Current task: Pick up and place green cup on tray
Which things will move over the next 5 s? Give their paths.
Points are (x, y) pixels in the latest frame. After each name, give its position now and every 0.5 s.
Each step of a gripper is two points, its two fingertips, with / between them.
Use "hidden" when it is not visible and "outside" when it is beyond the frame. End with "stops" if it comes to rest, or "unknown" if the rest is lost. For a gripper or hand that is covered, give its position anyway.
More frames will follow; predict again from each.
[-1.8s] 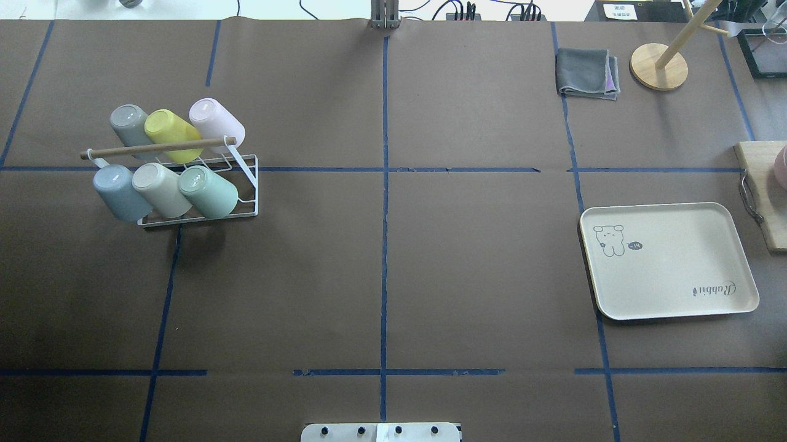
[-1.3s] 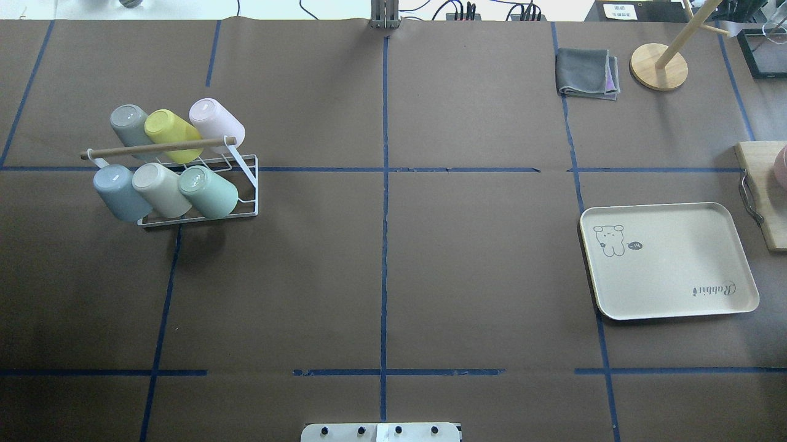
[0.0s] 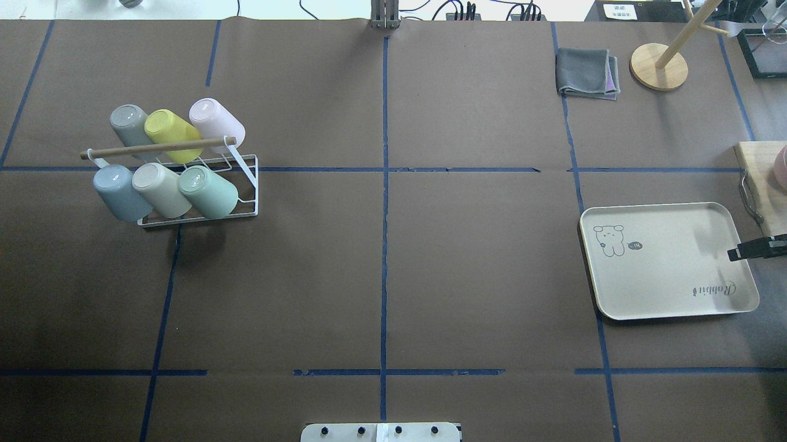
cream rabbit tray: (668, 260) (668, 260) (668, 260) (666, 262) (658, 267) (635, 250) (590, 226) (507, 203) (427, 217) (396, 241) (391, 256)
robot's right gripper: (724, 258)/(756, 256) (729, 266)/(752, 265) (728, 268)/(748, 267) (730, 270)/(737, 269) (727, 269)/(729, 269) (721, 269)/(723, 269) (679, 237)/(681, 237) (595, 216)/(597, 217) (510, 228)/(513, 228) (466, 261)/(468, 261) (465, 269)/(468, 270)

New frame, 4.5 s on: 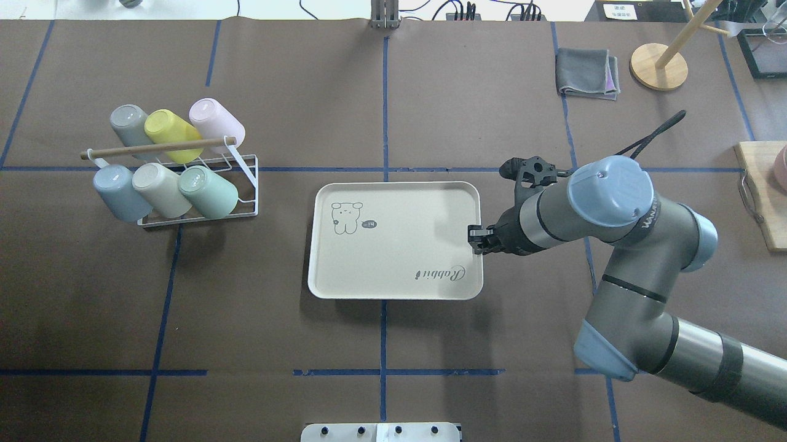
cream rabbit tray: (396, 241) (391, 256) (389, 263) stops
robot's left gripper: outside outside outside outside outside outside outside outside outside outside (27, 61)/(54, 108)
robot's right gripper: (466, 261)/(468, 261) (465, 269)/(468, 269) (454, 268)/(478, 271) (486, 228)/(531, 233) (598, 171)/(647, 163) (745, 158)/outside outside outside outside stops

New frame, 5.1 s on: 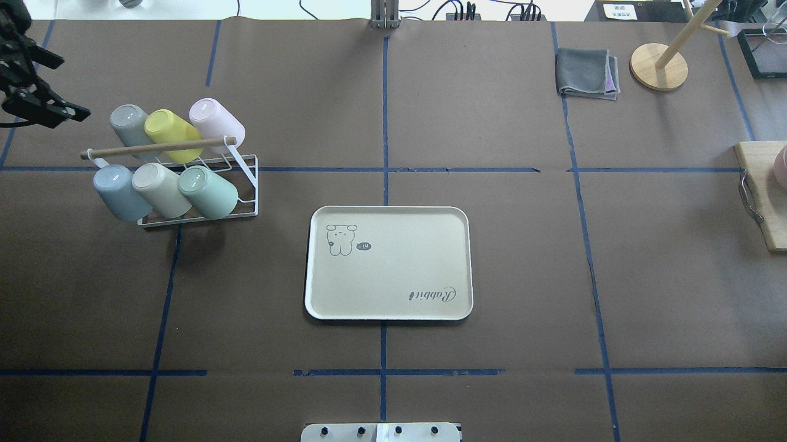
robot's left gripper: (45, 65)/(70, 112) (160, 102)/(178, 156) (191, 113)/(189, 171) (187, 112)/(162, 165) (203, 137)/(159, 177) (216, 166)/(170, 202) (216, 166)/(174, 203) (222, 168)/(182, 205) (221, 172)/(182, 207) stops

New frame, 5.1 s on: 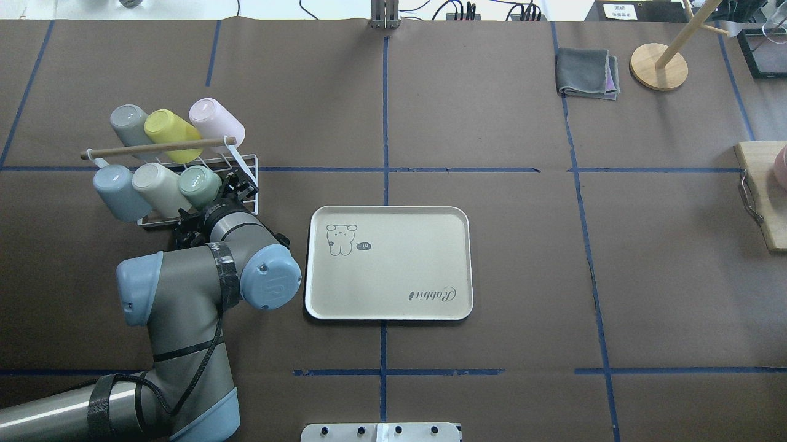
green cup: (208, 192) (208, 192) (207, 188) (204, 184) (192, 174) (179, 165) (157, 153) (183, 166) (234, 172) (293, 173) (330, 181)
robot's left gripper: (221, 177)/(184, 211) (222, 179)/(186, 212) (227, 178)/(196, 209) (225, 173)/(200, 199) (217, 163)/(192, 189) (201, 156)/(174, 184) (193, 146)/(168, 179) (210, 150)/(203, 191) (256, 151)/(269, 189) (301, 152)/(323, 186) (329, 160)/(355, 189)

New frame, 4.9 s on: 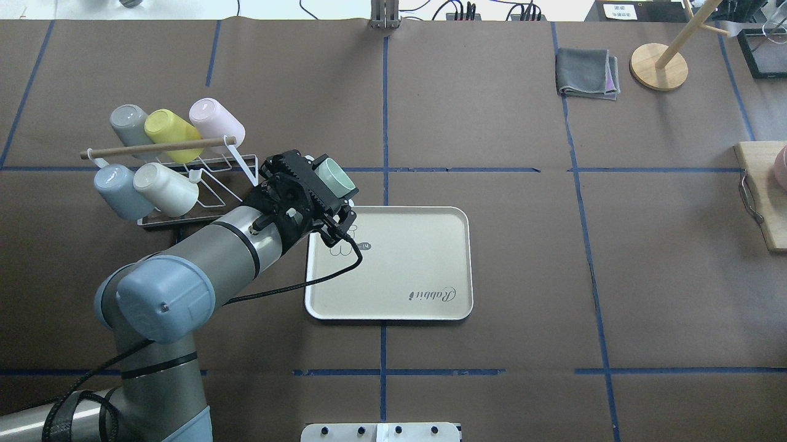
green cup: (327, 180) (346, 183) (363, 194) (375, 203) (381, 208) (383, 213) (379, 217) stops
robot's left gripper: (323, 158)/(349, 188) (351, 161)/(378, 188) (371, 172)/(397, 199) (374, 183)/(397, 209) (382, 190)/(405, 219) (383, 195)/(406, 225) (380, 198)/(402, 229) (379, 199)/(401, 231) stops

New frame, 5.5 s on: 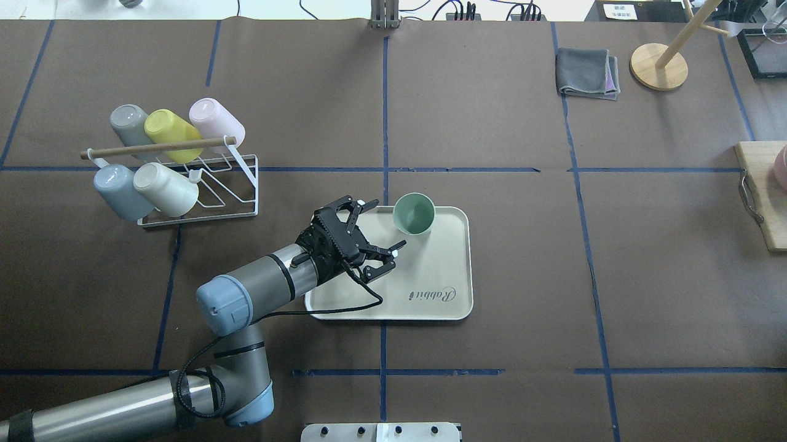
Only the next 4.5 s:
green cup: (413, 215) (436, 211) (427, 225) (418, 215) (422, 214) stops
robot's left gripper: (377, 204)/(402, 241) (383, 209)/(407, 246) (384, 209)/(408, 246) (386, 204)/(411, 243) (371, 186)/(395, 227) (339, 163)/(362, 208) (272, 130)/(295, 179) (146, 83)/(165, 138) outside/(9, 115) outside

